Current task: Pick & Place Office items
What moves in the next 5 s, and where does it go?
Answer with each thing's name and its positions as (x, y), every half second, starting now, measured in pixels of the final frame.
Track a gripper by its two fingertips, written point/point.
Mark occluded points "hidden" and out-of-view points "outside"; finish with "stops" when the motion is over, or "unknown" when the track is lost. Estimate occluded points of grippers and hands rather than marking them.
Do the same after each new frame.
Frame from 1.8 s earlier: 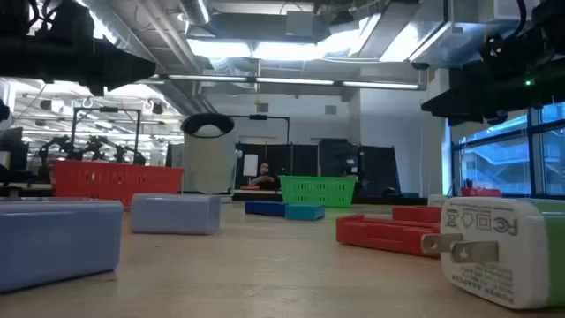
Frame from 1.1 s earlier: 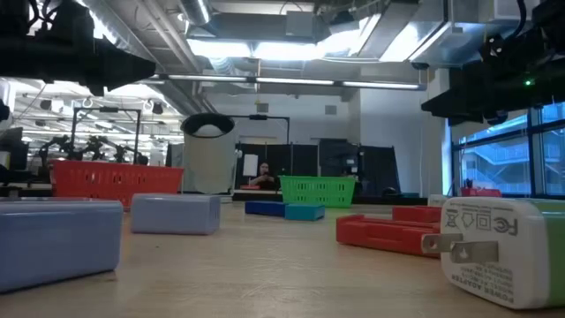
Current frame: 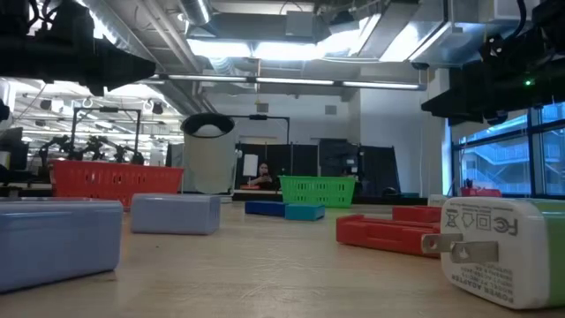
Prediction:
small red box: (418, 215) (418, 215) (418, 215) (418, 215) (418, 215) (418, 215) (418, 215) (418, 215) (410, 214) (371, 193) (332, 150)
robot's left gripper: (154, 73)/(155, 67) (154, 73)/(155, 67) (153, 78)/(155, 68) (153, 79)/(155, 67) (150, 72)/(152, 60) stops
robot's right gripper: (421, 107)/(432, 113) (421, 107)/(432, 113) (419, 98)/(427, 117) (419, 76)/(422, 106) (418, 38)/(421, 67) (409, 63)/(404, 81) (433, 137)/(405, 148) (437, 207)/(400, 205) (429, 223)/(400, 220) (390, 206)/(377, 203) (322, 140)/(324, 139)

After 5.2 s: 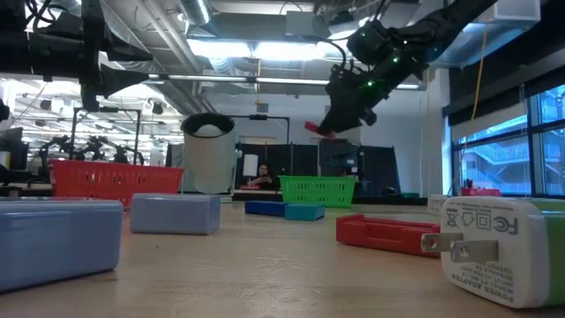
robot's right gripper: (319, 132)/(326, 134) (314, 165)/(321, 167) (315, 184)/(322, 185) (313, 185)/(323, 185) (329, 151)/(341, 156) (385, 142)/(391, 148) (429, 171)/(435, 180) (448, 148)/(442, 162) (471, 200)/(454, 202) (481, 243)/(460, 231) (471, 237)/(463, 232)

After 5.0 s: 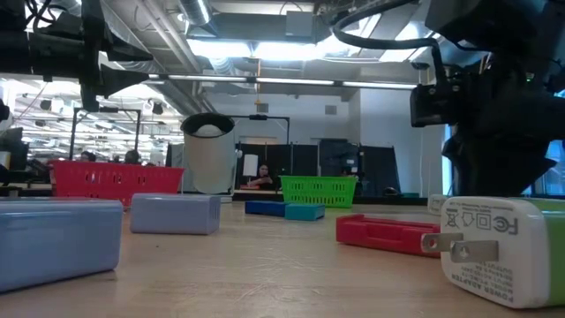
small white block: hidden (373, 140) (327, 116) (323, 149) (321, 169) hidden hidden hidden hidden hidden hidden
robot's left gripper: (149, 76)/(153, 58) (149, 76)/(153, 58) (149, 76)/(153, 58) (149, 76)/(153, 58) (149, 76)/(153, 58) (149, 76)/(153, 58) (149, 75)/(152, 55) (153, 61)/(152, 39) (171, 64)/(171, 46) (166, 80)/(155, 57) (113, 121)/(91, 107)
robot's right gripper: (471, 237)/(463, 232) (347, 136)/(355, 137) (316, 116)/(326, 115) (308, 141)/(318, 142) (308, 173)/(317, 172) (304, 172)/(318, 174) (292, 132)/(311, 142) (271, 68)/(286, 93) (267, 56)/(280, 82) (274, 62)/(284, 91) (278, 67)/(288, 95)

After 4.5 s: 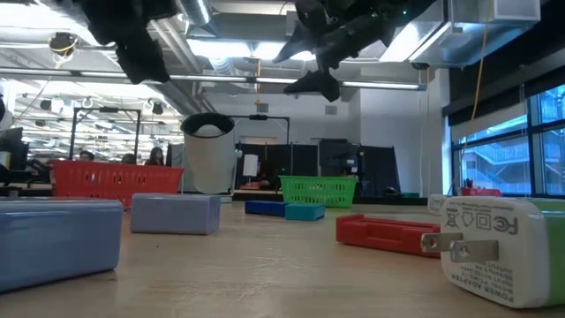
lavender charger block: hidden hidden hidden hidden hidden hidden hidden hidden hidden (87, 136) (195, 70)
robot's left gripper: (166, 80)/(155, 57) (113, 121)/(91, 107) (104, 124)/(76, 114) (85, 151)/(29, 141) (35, 165)/outside outside outside outside outside (83, 164)/(33, 164) (218, 68)/(218, 69)
robot's right gripper: (274, 62)/(284, 91) (278, 67)/(288, 95) (278, 69)/(288, 96) (278, 75)/(290, 99) stops

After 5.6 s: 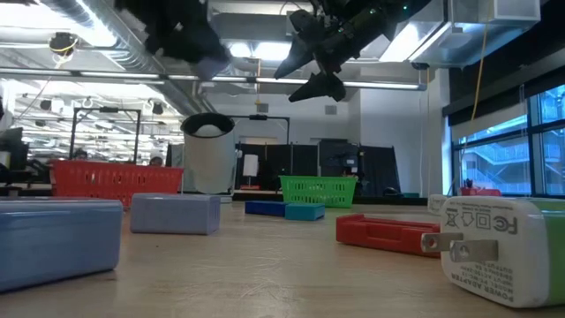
lavender charger block: (211, 64) (144, 130) (108, 161) hidden hidden hidden hidden hidden hidden hidden hidden
robot's left gripper: (215, 69)/(227, 62) (147, 137)/(159, 135) (114, 170)/(127, 168) (118, 164)/(133, 159) (108, 121)/(128, 98) outside outside outside outside (39, 184)/(34, 174) (235, 41)/(239, 26)
robot's right gripper: (276, 78)/(290, 100) (281, 88)/(299, 103) (281, 88)/(300, 103) (281, 88)/(300, 103) (280, 88)/(299, 103) (277, 83)/(294, 101) stops

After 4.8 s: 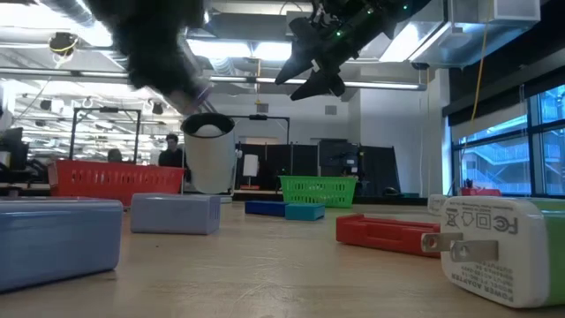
purple and white power adapter: (190, 95) (199, 9) (205, 19) (183, 38) (148, 136) (131, 155) hidden hidden hidden hidden hidden
robot's left gripper: (194, 105)/(197, 95) outside outside (194, 51)/(191, 37) (150, 147)/(150, 141) (131, 165)/(134, 158) (132, 165)/(134, 158) (164, 131)/(167, 120) (179, 108)/(181, 96) stops
robot's right gripper: (277, 83)/(292, 98) (277, 82)/(292, 99) (274, 77)/(290, 96) (274, 77)/(291, 96) (277, 80)/(296, 97) (276, 80)/(295, 95) (276, 80)/(295, 95) (278, 90)/(302, 112) (260, 133)/(283, 148) (250, 183)/(271, 194) (252, 208)/(271, 208)

